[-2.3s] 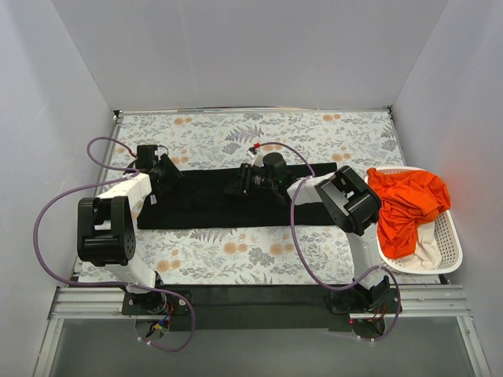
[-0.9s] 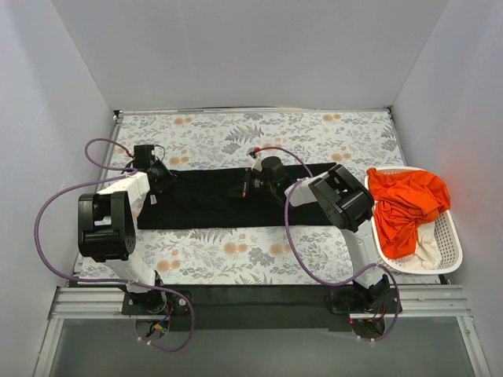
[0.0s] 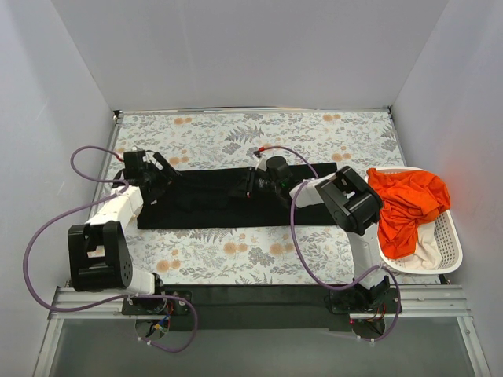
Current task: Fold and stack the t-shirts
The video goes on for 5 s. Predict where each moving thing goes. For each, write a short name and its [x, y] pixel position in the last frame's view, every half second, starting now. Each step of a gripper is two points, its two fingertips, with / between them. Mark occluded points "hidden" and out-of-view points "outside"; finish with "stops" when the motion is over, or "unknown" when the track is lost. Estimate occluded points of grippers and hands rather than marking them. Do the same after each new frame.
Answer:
robot's left gripper: [164, 190]/[180, 174] [172, 208]/[188, 192] [178, 205]/[193, 190] [184, 199]/[191, 192] [180, 203]/[184, 198] [172, 212]/[185, 198] [177, 208]/[192, 193] [181, 205]/[195, 191] [183, 201]/[193, 189] [180, 208]/[192, 195] [183, 213]/[190, 206]
robot's right gripper: [229, 193]/[232, 194] [228, 199]/[232, 200] [225, 203]/[229, 204] [224, 202]/[227, 203] [224, 200]/[225, 200] [227, 205]/[228, 205] [226, 203]/[227, 203] stops

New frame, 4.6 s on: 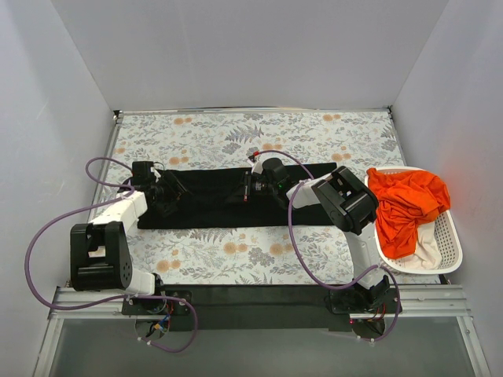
black t-shirt: [238, 197] [238, 197] [238, 197] [238, 197] [238, 197] [239, 197] [244, 196] [248, 196] [253, 193] [236, 198] [231, 192]
robot's left gripper: [180, 208]/[192, 195] [184, 213]/[188, 208] [183, 208]/[185, 206] [175, 214]/[186, 201] [178, 192]/[186, 184] [187, 191]/[194, 183] [183, 181]/[198, 168] [198, 198]/[216, 186] [200, 195]/[218, 184] [204, 159]/[226, 151] [206, 146]/[231, 143]
robot's right gripper: [226, 200]/[227, 201] [227, 200]/[227, 200] [228, 199]/[229, 200] [231, 201]/[234, 203] [220, 175]/[223, 176] [223, 186]/[226, 187] [251, 173]/[254, 173] [288, 200]/[295, 199] [295, 215]/[303, 212] [234, 253]/[240, 248] [239, 244]/[246, 238]

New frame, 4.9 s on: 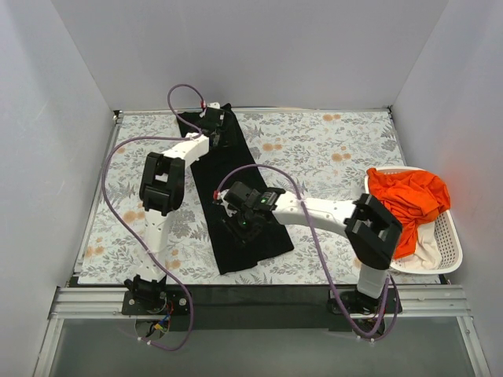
black t-shirt: [231, 192] [231, 192] [231, 192] [231, 192] [231, 192] [231, 192] [231, 192] [234, 194] [233, 185] [230, 169] [229, 166]
robot's left gripper: [207, 145]/[231, 142] [200, 123]/[227, 115] [188, 171]/[215, 160] [196, 233]/[222, 220] [210, 272]/[231, 263] [214, 273]/[227, 268] [220, 273]/[226, 270] [223, 277]/[226, 276] [217, 233]/[220, 232] [203, 196]/[206, 194] [200, 186]/[202, 184]
robot's right gripper: [236, 247]/[242, 241] [261, 246]/[264, 243] [262, 262]/[267, 257] [274, 234]/[287, 226] [288, 244]/[299, 239] [286, 247]/[296, 244] [285, 247]/[289, 246] [292, 254]/[292, 254] [275, 209]/[275, 209] [267, 178]/[268, 178] [262, 167]/[263, 167]

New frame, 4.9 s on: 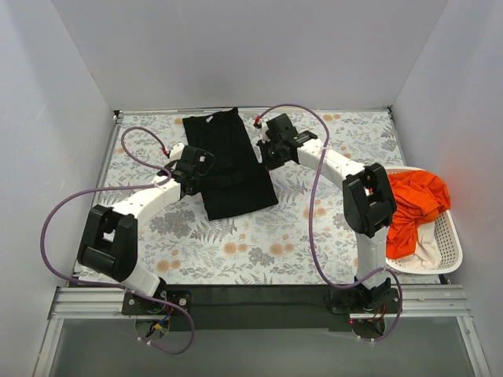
black t-shirt: [229, 167] [229, 166] [229, 165] [229, 165] [229, 165] [230, 170] [230, 191] [230, 194] stops
robot's left gripper: [200, 186]/[203, 184] [199, 185]/[201, 184] [200, 179]/[203, 178] [197, 183]/[206, 178] [208, 180]/[220, 173] [218, 210]/[228, 205] [211, 241]/[222, 235] [208, 236]/[219, 230] [213, 245]/[220, 241] [214, 250]/[221, 246] [214, 240]/[222, 235]
robot's right gripper: [263, 169]/[263, 168] [260, 168]/[260, 168] [258, 164]/[258, 164] [257, 165]/[261, 164] [259, 180]/[265, 178] [264, 205]/[269, 204] [267, 256]/[271, 254] [247, 218]/[251, 215] [243, 221]/[247, 218] [243, 201]/[247, 197] [249, 178]/[254, 175]

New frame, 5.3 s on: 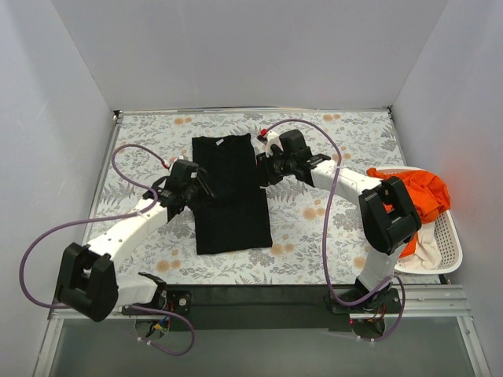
robot's left gripper: [209, 201]/[217, 196] [205, 198]/[210, 194] [202, 201]/[210, 194] [200, 232]/[204, 228] [193, 234]/[199, 227] [188, 240]/[201, 227] [196, 253]/[210, 242] [196, 252]/[206, 245] [213, 247]/[216, 244] [210, 252]/[212, 249] [204, 252]/[210, 246]
robot's right gripper: [251, 183]/[256, 180] [231, 196]/[234, 195] [227, 194]/[230, 194] [239, 189]/[241, 187] [254, 197]/[258, 197] [255, 198]/[259, 198] [258, 228]/[262, 226] [264, 241]/[268, 240] [232, 244]/[233, 243] [247, 250]/[247, 250] [280, 242]/[280, 243]

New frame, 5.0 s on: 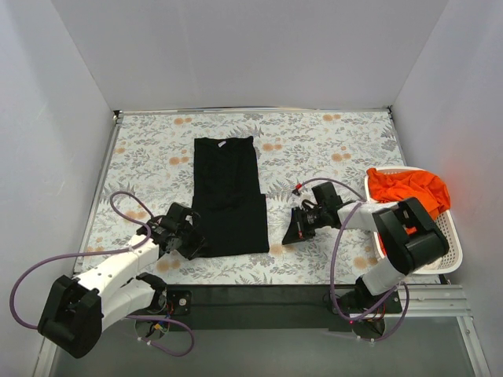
black t-shirt: [229, 199] [229, 199] [229, 199] [228, 200] [228, 200] [233, 201] [243, 205] [248, 204] [246, 198] [244, 197] [241, 197]
robot's left gripper: [202, 252]/[209, 245] [186, 254]/[201, 241] [185, 259]/[199, 249] [196, 254]/[200, 251] [200, 254]/[203, 251] [201, 254]/[205, 251] [210, 259]/[214, 256] [212, 214]/[215, 211] [208, 190]/[211, 187] [207, 181]/[210, 178] [201, 184]/[204, 181]
robot's right gripper: [281, 242]/[282, 242] [275, 236]/[283, 234] [264, 247]/[273, 244] [262, 247]/[273, 243] [261, 249]/[271, 245] [266, 248]/[267, 248] [286, 269]/[287, 269] [291, 220]/[291, 219] [286, 193]/[286, 193] [278, 191]/[279, 191] [271, 209]/[271, 209]

